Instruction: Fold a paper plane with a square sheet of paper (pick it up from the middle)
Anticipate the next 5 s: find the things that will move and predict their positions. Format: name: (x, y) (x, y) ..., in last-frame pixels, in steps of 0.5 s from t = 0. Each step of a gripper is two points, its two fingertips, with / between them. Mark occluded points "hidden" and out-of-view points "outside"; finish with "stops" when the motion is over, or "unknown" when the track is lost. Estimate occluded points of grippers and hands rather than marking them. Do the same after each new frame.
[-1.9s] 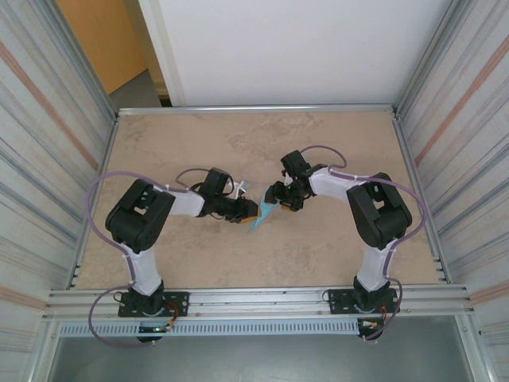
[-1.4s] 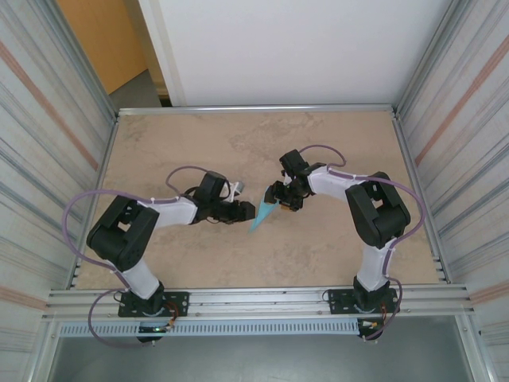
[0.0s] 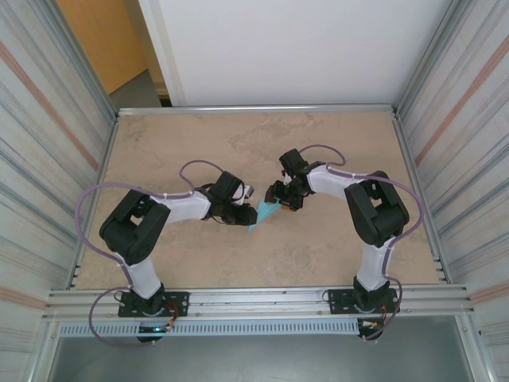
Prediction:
robot's left gripper: (252, 221)/(256, 221) (252, 221)/(256, 221) (251, 221)/(255, 221) (251, 221)/(255, 221) (252, 221)/(255, 221) (251, 221)/(254, 221) (252, 221)/(254, 221) (252, 221)/(253, 221) (251, 219)/(255, 219) (260, 215)/(262, 215) (263, 217)/(264, 217)
robot's right gripper: (268, 203)/(281, 208) (270, 204)/(281, 208) (269, 202)/(281, 207) (269, 200)/(278, 202) (260, 201)/(264, 203) (266, 202)/(269, 203) stops

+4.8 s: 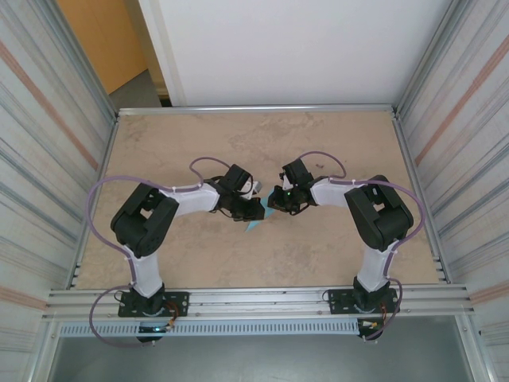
robot's left gripper: (262, 218)/(264, 218) (263, 218)/(264, 218) (262, 218)/(262, 218) (257, 224)/(257, 224) (250, 228)/(250, 228) (244, 231)/(244, 231) (246, 223)/(246, 223) (256, 220)/(256, 220) stops
robot's right gripper: (270, 205)/(272, 205) (270, 205)/(272, 206) (270, 205)/(272, 206) (270, 205)/(272, 206) (270, 206)/(272, 206) (270, 206)/(272, 206) (270, 206)/(271, 206) (269, 205)/(271, 206) (267, 203)/(269, 204) (262, 207)/(262, 207) (262, 210)/(262, 210)

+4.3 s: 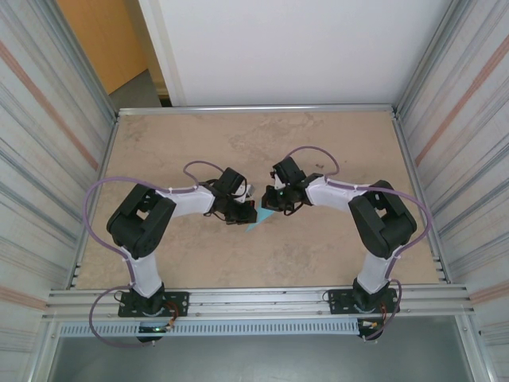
robot's left gripper: (256, 221)/(256, 221) (256, 221)/(256, 221) (257, 222)/(257, 222) (258, 221)/(258, 221) (258, 221)/(258, 221) (258, 222)/(258, 222) (258, 223)/(258, 223) (260, 222)/(261, 221) (269, 215)/(271, 215) stops
robot's right gripper: (263, 205)/(264, 205) (260, 210)/(261, 210) (265, 210)/(265, 210) (275, 206)/(276, 206) (283, 203)/(286, 204) (289, 198)/(304, 204) (289, 200)/(299, 203) (290, 201)/(296, 203) (290, 201)/(294, 202) (290, 200)/(294, 202) (283, 201)/(284, 202)

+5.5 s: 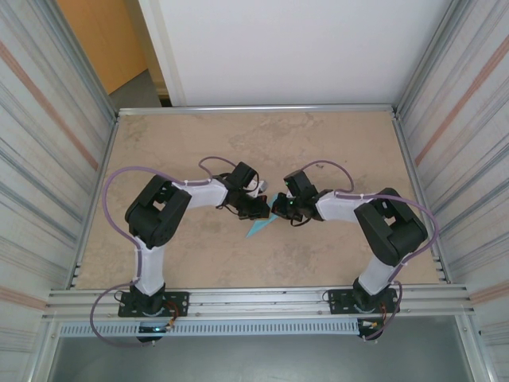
blue folded paper plane: (270, 213) (270, 213) (270, 213) (270, 213) (270, 213) (270, 214) (270, 216) (271, 215) (261, 208) (248, 202) (252, 206)
robot's left gripper: (269, 218)/(269, 218) (269, 219)/(269, 219) (269, 218)/(269, 218) (249, 199)/(258, 197) (207, 213)/(227, 206) (202, 215)/(224, 209) (201, 217)/(224, 211) (201, 217)/(224, 211) (192, 216)/(214, 207) (201, 211)/(218, 202) (227, 215)/(239, 210)
robot's right gripper: (273, 209)/(274, 209) (284, 206)/(285, 206) (304, 198)/(304, 198) (296, 192)/(310, 198) (261, 201)/(281, 205) (259, 207)/(277, 210) (267, 210)/(278, 213) (275, 210)/(275, 210) (261, 191)/(262, 191) (252, 201)/(253, 201) (259, 206)/(260, 206)

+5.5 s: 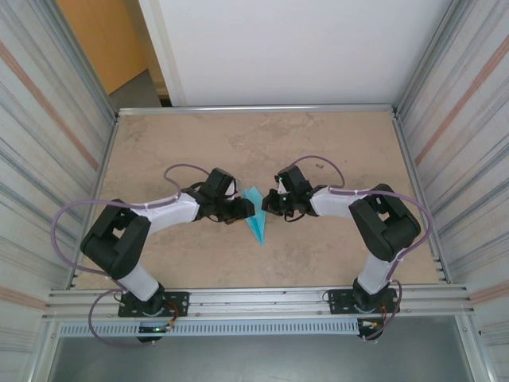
blue folded paper plane: (255, 211) (256, 211) (256, 211) (257, 210) (256, 210) (256, 210) (256, 210) (254, 202) (251, 190) (251, 189) (250, 185)
robot's left gripper: (245, 217)/(254, 214) (248, 221)/(258, 218) (254, 222)/(263, 219) (256, 224)/(264, 221) (257, 224)/(264, 222) (256, 223)/(262, 221) (256, 222)/(261, 221) (255, 218)/(256, 218) (248, 191)/(250, 191) (244, 194)/(249, 195) (241, 195)/(251, 196)
robot's right gripper: (263, 206)/(263, 206) (263, 204)/(264, 205) (263, 204)/(264, 205) (264, 204)/(265, 204) (264, 204)/(265, 204) (264, 205)/(264, 205) (262, 202)/(266, 204) (272, 191)/(285, 198) (288, 187)/(303, 194) (292, 188)/(307, 195) (293, 189)/(308, 196)

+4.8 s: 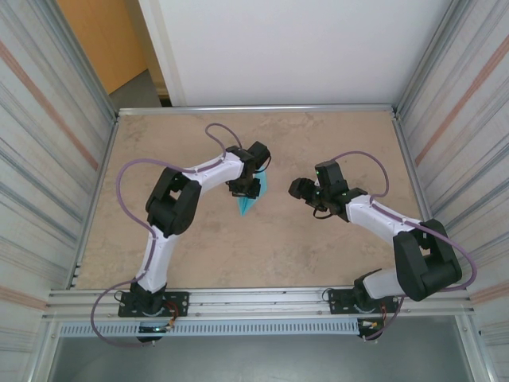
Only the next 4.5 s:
blue folded paper plane: (251, 188) (247, 182) (244, 178) stops
robot's left gripper: (242, 195)/(250, 196) (238, 194)/(251, 195) (237, 188)/(250, 188) (238, 184)/(252, 182) (223, 168)/(243, 165) (154, 188)/(181, 179) (136, 191)/(165, 184) (148, 181)/(176, 180) (156, 180)/(182, 182) (158, 177)/(185, 179)
robot's right gripper: (293, 188)/(308, 196) (293, 189)/(308, 196) (293, 189)/(308, 196) (294, 187)/(309, 195) (303, 180)/(323, 189) (357, 165)/(385, 178) (362, 180)/(389, 191) (348, 176)/(375, 183) (341, 175)/(367, 178) (340, 174)/(365, 177)

